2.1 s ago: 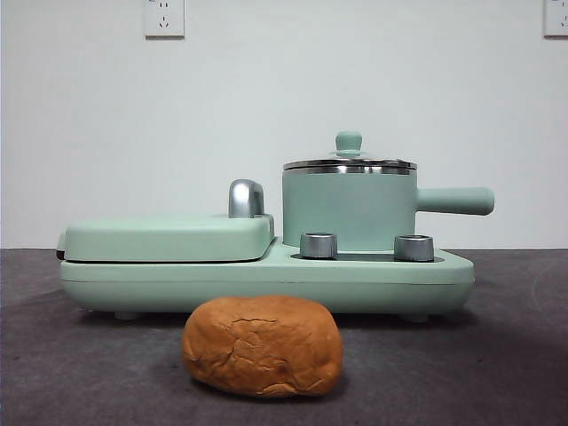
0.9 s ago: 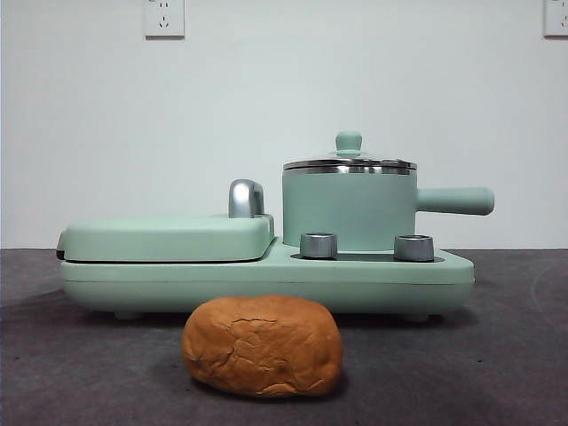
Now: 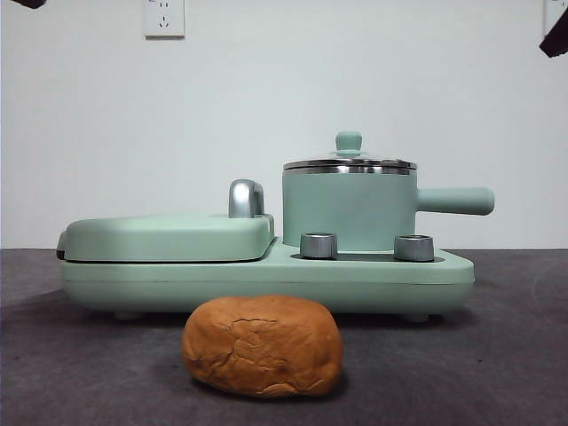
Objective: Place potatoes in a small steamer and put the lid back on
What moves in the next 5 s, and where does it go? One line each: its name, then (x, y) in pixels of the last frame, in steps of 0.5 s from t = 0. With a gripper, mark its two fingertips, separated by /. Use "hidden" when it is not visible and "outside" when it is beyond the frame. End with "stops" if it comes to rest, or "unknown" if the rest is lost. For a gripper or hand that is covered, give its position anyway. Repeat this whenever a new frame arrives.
left gripper: (42, 4)/(59, 0) (48, 1)/(68, 0) (124, 24)/(148, 13) (210, 61)/(235, 46) (282, 83)/(308, 71) (325, 107)/(352, 98) (337, 130)/(364, 123) (339, 145)/(366, 138) (340, 146)/(365, 140) stops
right gripper: (543, 51)/(556, 55) (531, 48)/(548, 53) (521, 36)/(543, 43) (522, 36)/(545, 42) (519, 32)/(543, 38) stops

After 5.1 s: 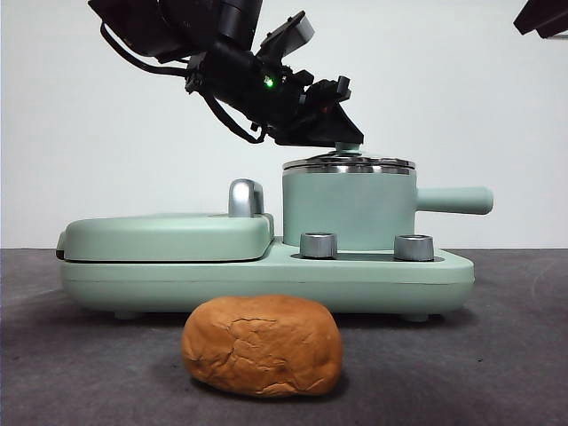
brown potato: (263, 346) (263, 346) (263, 346) (263, 346) (263, 346) (263, 346) (263, 346) (274, 309) (318, 169) (355, 57) (353, 78)
glass lid with green knob: (349, 156) (336, 111) (308, 60) (253, 30) (194, 15) (147, 11) (138, 8) stops
left gripper: (341, 144)/(362, 140) (326, 94)/(350, 87) (298, 34)/(322, 27) outside outside outside outside outside outside outside outside
right gripper: (518, 30)/(542, 36) (518, 30)/(542, 36) (520, 36)/(543, 44) (472, 65)/(494, 78) (404, 101)/(426, 120) (307, 190)/(340, 190) (250, 300)/(295, 282) (261, 328)/(315, 303) (310, 162)/(366, 156) (341, 46)/(396, 58) (340, 73)/(385, 79)

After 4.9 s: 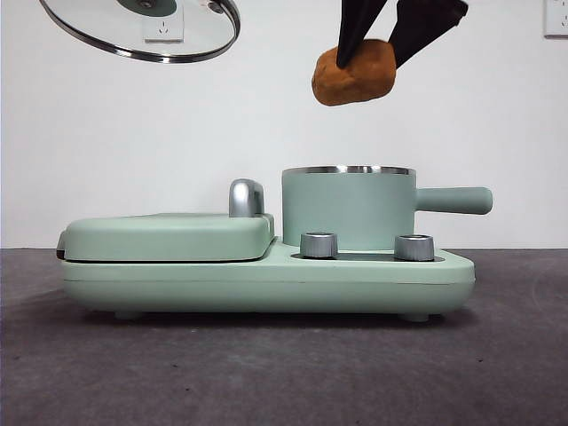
brown potato: (354, 72) (343, 122) (343, 167) hidden hidden hidden hidden hidden hidden hidden hidden
glass lid with green knob: (139, 9) (141, 9) (141, 9) (141, 9) (141, 9) (148, 7) (205, 36) (283, 74) (332, 126) (348, 150) (350, 155)
left gripper: outside outside outside outside outside outside (195, 2)/(225, 1) (274, 49)/(299, 40) (323, 109)/(346, 102) (340, 138)/(362, 132) (341, 143)/(363, 138)
right gripper: (342, 67)/(387, 73) (331, 118)/(371, 121) (334, 165)/(368, 164) (344, 133)/(382, 136) (358, 59)/(405, 71) (420, 7)/(472, 24) (488, 0)/(535, 5) outside outside outside outside

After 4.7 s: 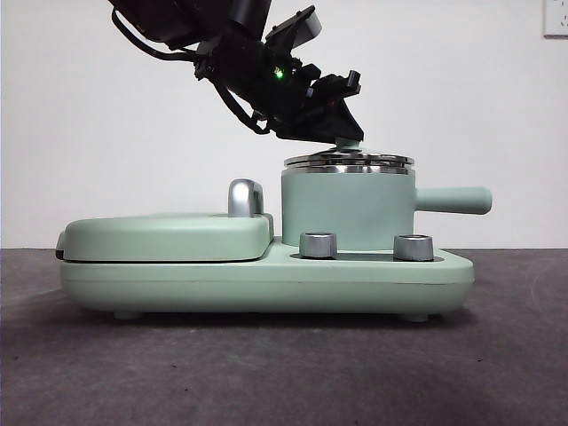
left gripper: (341, 143)/(363, 138) (341, 144)/(364, 138) (342, 142)/(364, 137) (341, 145)/(363, 139) (334, 143)/(369, 136) (277, 92)/(316, 66) (183, 43)/(223, 12) (115, 25)/(155, 0) outside outside outside

